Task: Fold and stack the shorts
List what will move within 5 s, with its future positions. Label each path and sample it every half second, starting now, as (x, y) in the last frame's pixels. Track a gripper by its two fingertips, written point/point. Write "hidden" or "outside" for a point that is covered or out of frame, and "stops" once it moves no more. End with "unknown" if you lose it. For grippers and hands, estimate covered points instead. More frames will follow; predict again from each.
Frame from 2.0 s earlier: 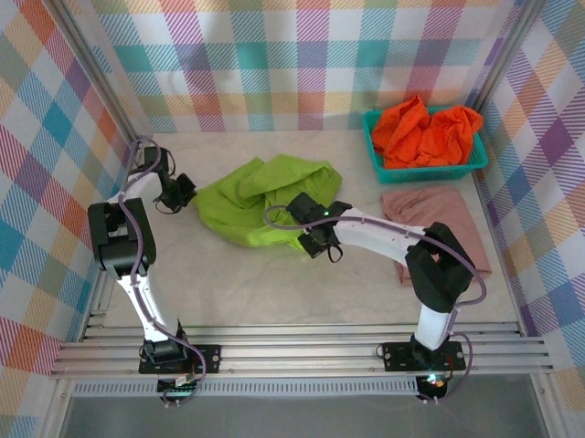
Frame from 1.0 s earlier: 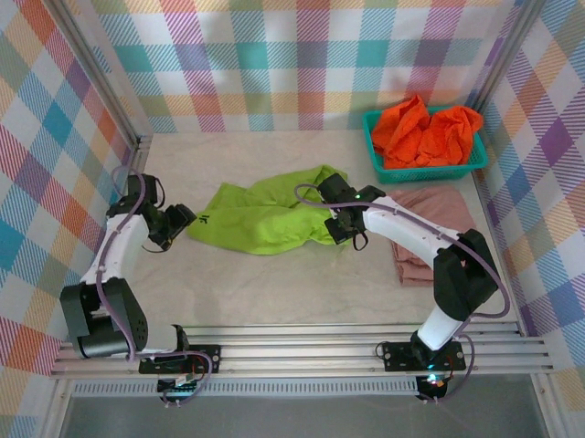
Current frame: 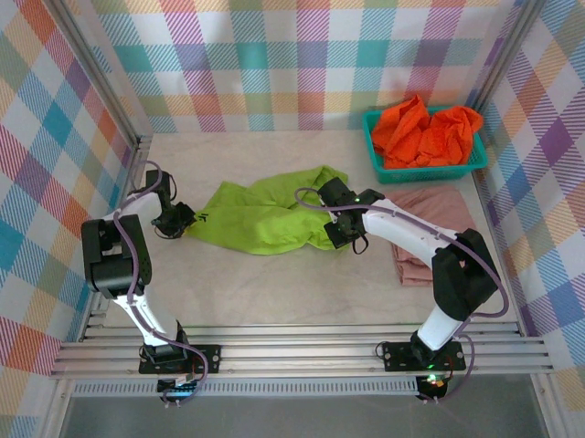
green shorts: (272, 214) (272, 214) (272, 214) (272, 214) (272, 214) (276, 210) (275, 213) (278, 217) (283, 220) stops
robot's left gripper: (187, 230)/(191, 225) (187, 223)/(187, 222) (187, 223)/(195, 214) (192, 230)/(198, 224) (195, 227)/(195, 227) (174, 191)/(174, 191) (156, 162)/(157, 161) (184, 240)/(197, 227) stops
robot's right gripper: (342, 235)/(344, 234) (342, 236)/(344, 235) (343, 237)/(344, 236) (343, 238)/(345, 237) (343, 238)/(345, 237) (347, 229)/(349, 228) (341, 196)/(343, 195) (345, 251)/(358, 247) (344, 258)/(356, 269) (347, 255)/(353, 272) (346, 254)/(352, 271)

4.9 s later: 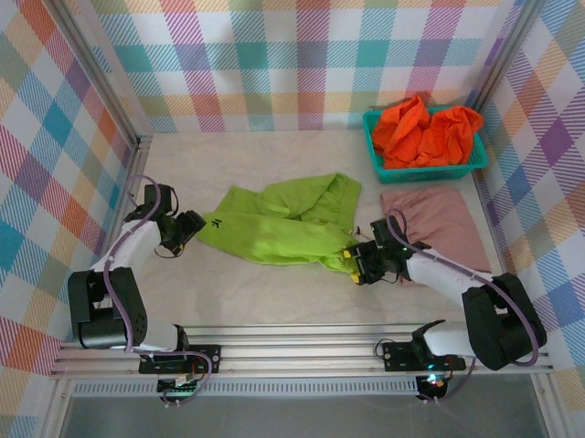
green shorts: (286, 222) (285, 222) (284, 219) (283, 219) (283, 219) (283, 215) (271, 178) (265, 175) (268, 189) (247, 128) (249, 137)
robot's left gripper: (186, 243)/(201, 227) (188, 241)/(203, 225) (191, 239)/(205, 224) (197, 246)/(209, 233) (200, 237)/(207, 229) (199, 229)/(199, 229) (145, 135)/(145, 135) (114, 108)/(114, 108) (167, 175)/(167, 174) (146, 82)/(146, 82) (119, 110)/(119, 110)
robot's right gripper: (347, 256)/(352, 273) (345, 261)/(354, 279) (349, 263)/(350, 265) (353, 255)/(355, 257) (354, 255)/(355, 257) (355, 253)/(356, 255) (350, 164)/(351, 166) (354, 126)/(356, 127) (319, 157)/(321, 157) (300, 88)/(301, 89) (334, 80)/(335, 80)

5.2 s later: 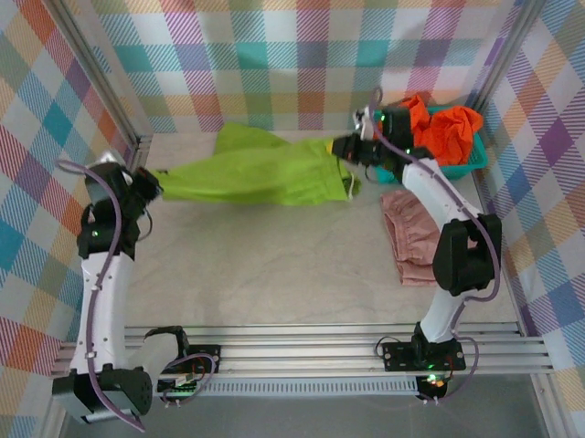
green shorts: (260, 171) (252, 221) (253, 232) (254, 232) (252, 223) (261, 214) stops
robot's left gripper: (146, 174)/(146, 174) (137, 216)/(137, 216) (135, 222)/(135, 222) (140, 229)/(140, 229) (145, 228)/(145, 228) (155, 232)/(155, 232) (157, 236)/(157, 235) stops
robot's right gripper: (327, 148)/(329, 148) (315, 266)/(316, 266) (310, 302)/(329, 299) (302, 229)/(327, 237) (306, 196)/(328, 208) (315, 187)/(338, 198) (337, 230)/(360, 247) (333, 238)/(351, 258) (331, 239)/(347, 260) (331, 241)/(346, 261) (324, 256)/(338, 274)

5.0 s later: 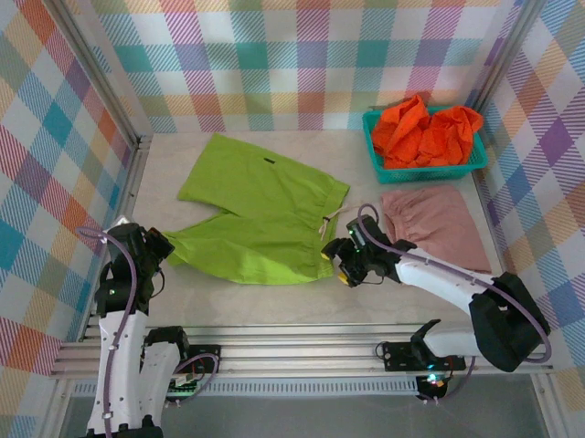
green shorts: (261, 214) (261, 216) (258, 215) (245, 218) (244, 217) (249, 214) (252, 212) (255, 211) (260, 210) (266, 212) (267, 212)
robot's left gripper: (157, 237)/(157, 237) (157, 237)/(157, 236) (149, 226)/(149, 226) (128, 205)/(128, 205) (141, 193)/(141, 193) (157, 174)/(157, 174) (162, 163)/(182, 145) (181, 193)/(201, 170) (185, 242)/(206, 220) (185, 223)/(205, 200) (219, 248)/(238, 226)
robot's right gripper: (324, 256)/(338, 274) (323, 272)/(331, 282) (332, 260)/(333, 261) (338, 246)/(339, 247) (342, 224)/(343, 225) (338, 205)/(339, 205) (336, 163)/(350, 181) (294, 175)/(312, 192) (307, 182)/(324, 198) (312, 178)/(331, 196) (316, 201)/(335, 218)

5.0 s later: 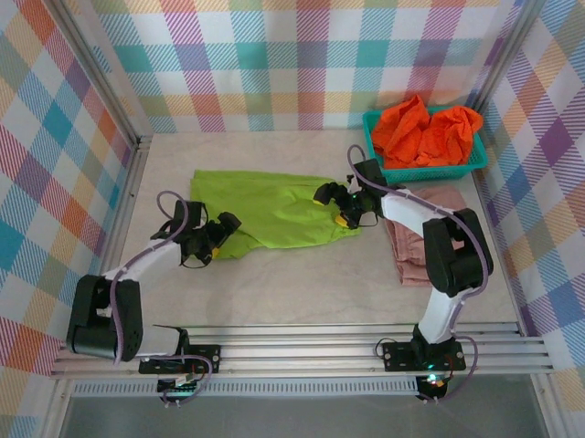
green shorts: (267, 212) (273, 211) (273, 213) (273, 213) (270, 220) (266, 233) stops
robot's left gripper: (219, 249)/(238, 226) (211, 254)/(229, 231) (199, 251)/(218, 227) (209, 232)/(226, 209) (201, 254)/(220, 231) (183, 254)/(203, 230) (197, 256)/(215, 233) (195, 259)/(213, 236) (187, 251)/(208, 228) (212, 247)/(233, 227) (213, 256)/(235, 236)
robot's right gripper: (316, 201)/(335, 218) (326, 204)/(344, 222) (326, 204)/(344, 222) (319, 198)/(339, 215) (322, 213)/(342, 229) (323, 224)/(344, 239) (317, 194)/(336, 210) (323, 190)/(339, 208) (331, 185)/(351, 198) (347, 205)/(373, 211) (346, 228)/(368, 233)

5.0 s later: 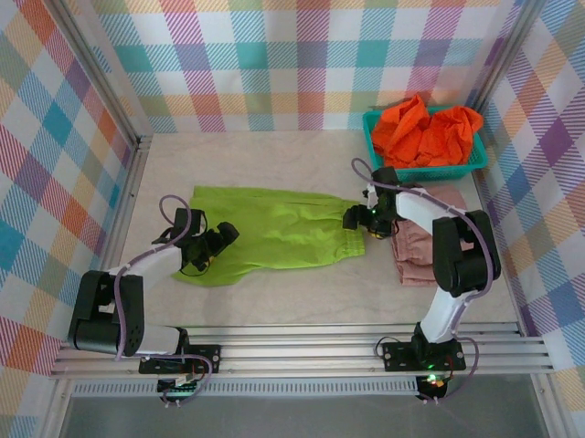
green shorts: (264, 233) (269, 233) (275, 234) (280, 235) (295, 229) (311, 224) (305, 224) (297, 226) (294, 232) stops
robot's left gripper: (213, 256)/(235, 236) (212, 256)/(233, 237) (207, 259)/(230, 240) (200, 251)/(223, 231) (208, 247)/(230, 228) (242, 251)/(255, 241) (260, 259)/(265, 255) (263, 259)/(263, 259) (261, 260)/(266, 256) (224, 245)/(242, 226) (256, 202)/(269, 177)
robot's right gripper: (346, 228)/(368, 233) (338, 235)/(357, 238) (342, 231)/(344, 231) (362, 205)/(363, 205) (388, 177)/(390, 176) (360, 170)/(362, 168) (337, 181)/(338, 179) (307, 198)/(308, 197) (270, 228)/(284, 220) (291, 181)/(315, 184) (272, 222)/(292, 233)

